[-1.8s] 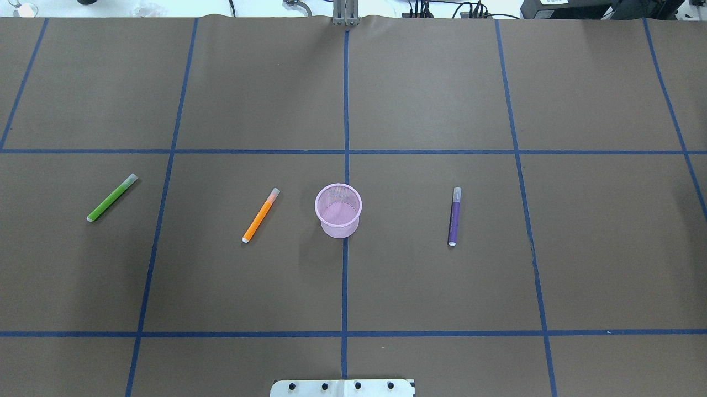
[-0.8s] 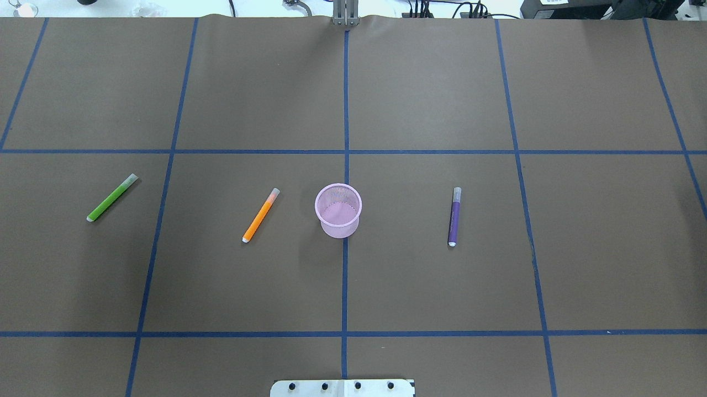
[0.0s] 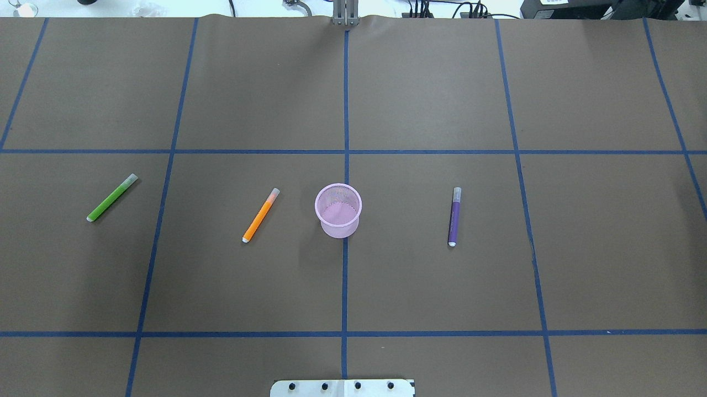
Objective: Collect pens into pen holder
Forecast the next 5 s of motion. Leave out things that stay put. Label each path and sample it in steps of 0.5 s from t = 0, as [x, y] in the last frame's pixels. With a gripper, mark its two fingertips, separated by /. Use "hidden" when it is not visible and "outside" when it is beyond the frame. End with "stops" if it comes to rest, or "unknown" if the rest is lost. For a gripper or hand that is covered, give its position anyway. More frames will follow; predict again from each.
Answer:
yellow pen: hidden hidden hidden hidden hidden [448, 131] [399, 151] [350, 171] [348, 187] [345, 203] [345, 205]
robot's left gripper: outside outside/[4, 125] [43, 119]/[79, 133] [71, 137]/[101, 158] [72, 145]/[102, 168] [74, 147]/[104, 171] [76, 156]/[104, 178] [80, 157]/[108, 179] [87, 162]/[114, 185] [101, 174]/[126, 195] [106, 180]/[130, 200]
robot's right gripper: outside outside outside [636, 114]/[643, 115] [525, 105]/[533, 106] [422, 134]/[430, 135] [359, 156]/[368, 158] [347, 166]/[356, 168] [349, 176]/[357, 178] [337, 181]/[365, 186] [382, 163]/[418, 172]

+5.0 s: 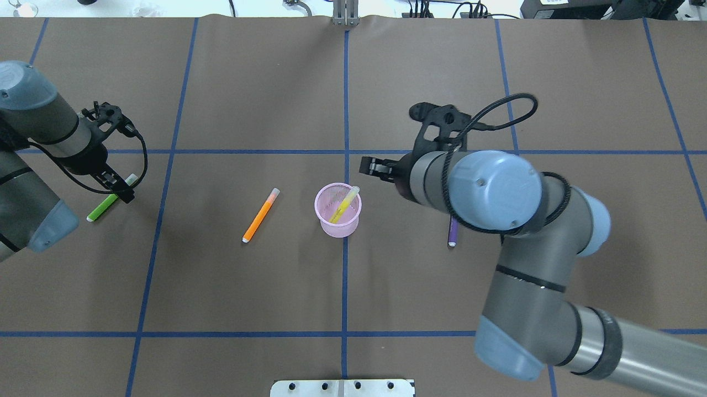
green pen: [113, 197] [113, 197] [113, 197] [113, 197] [113, 197] [113, 197] [113, 197] [113, 197] [112, 196] [115, 191] [128, 183]
robot's left gripper: [106, 180]/[130, 200] [105, 182]/[128, 203] [113, 189]/[127, 202] [115, 189]/[124, 197] [126, 182]/[126, 182] [120, 178]/[126, 184] [108, 175]/[128, 191] [107, 180]/[124, 194] [108, 182]/[123, 194] [115, 187]/[119, 190] [132, 174]/[137, 178]
robot's right gripper: [380, 165]/[415, 173] [462, 142]/[497, 152] [484, 143]/[519, 153] [484, 143]/[520, 153] [486, 144]/[522, 154] stops

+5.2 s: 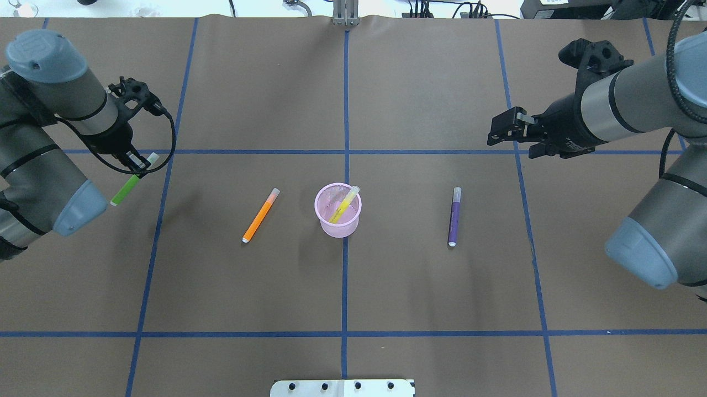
green pen: [135, 179] [245, 173] [311, 166] [338, 175] [340, 196] [343, 204] stops
robot's left gripper: [158, 165]/[163, 169] [263, 162]/[269, 166] [336, 152]/[342, 156] [356, 162]/[362, 167] [339, 168]/[349, 176] [319, 160]/[359, 182] [250, 155]/[291, 170] [201, 159]/[242, 169] [192, 160]/[235, 168] [186, 162]/[229, 170] [183, 163]/[226, 172]
robot's right gripper: [499, 139]/[537, 150] [527, 141]/[565, 150] [533, 141]/[571, 151] [532, 142]/[571, 151] [532, 142]/[571, 152] [527, 142]/[566, 152] [480, 168]/[518, 178] [455, 191]/[487, 200] [456, 197]/[485, 204] [448, 196]/[474, 203] [441, 206]/[465, 211]

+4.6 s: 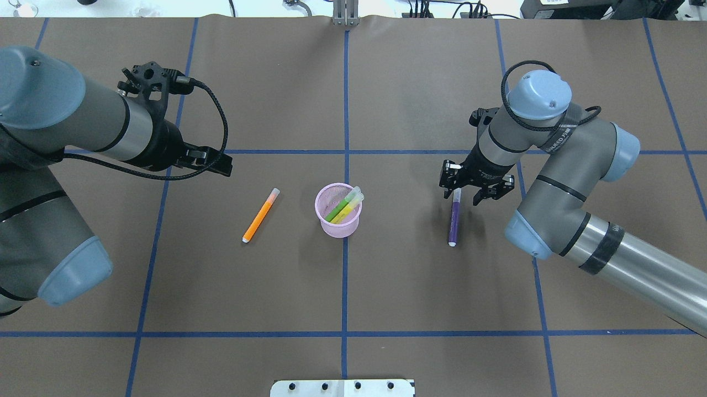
purple pen: [454, 216] [454, 216] [454, 216] [450, 211] [433, 186] [399, 170] [361, 162] [350, 174] [337, 195] stops
robot's left gripper: [185, 162]/[228, 171] [183, 163]/[226, 172] [182, 164]/[225, 172] [180, 164]/[224, 173] [181, 163]/[224, 172] [172, 167]/[216, 176] [170, 169]/[214, 178] [171, 171]/[214, 179] [171, 173]/[215, 181] [183, 172]/[225, 180] [220, 156]/[256, 168]
robot's right gripper: [446, 197]/[473, 203] [441, 208]/[464, 212] [443, 212]/[461, 216] [447, 210]/[454, 211] [433, 180]/[440, 182] [387, 164]/[395, 166] [358, 158]/[366, 160] [347, 171]/[355, 173] [342, 181]/[356, 183] [335, 176]/[368, 181] [396, 155]/[428, 161]

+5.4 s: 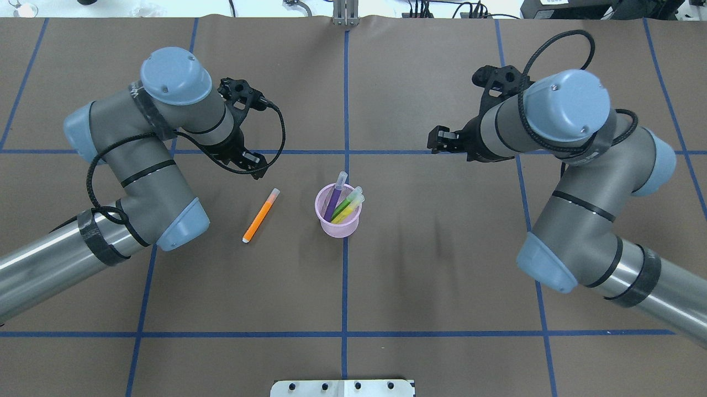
orange pen: [261, 215] [261, 215] [261, 215] [261, 215] [261, 215] [261, 215] [261, 215] [261, 215] [264, 208] [271, 192] [278, 177]
robot's left gripper: [230, 161]/[258, 175] [239, 180]/[266, 194] [247, 202]/[270, 213] [260, 204]/[280, 213] [259, 201]/[277, 211] [258, 202]/[274, 211] [257, 203]/[272, 211] [257, 204]/[271, 212] [257, 206]/[269, 211] [259, 207]/[266, 210] [267, 179]/[274, 182]
robot's right gripper: [436, 150]/[468, 156] [507, 147]/[539, 152] [555, 153]/[587, 156] stops

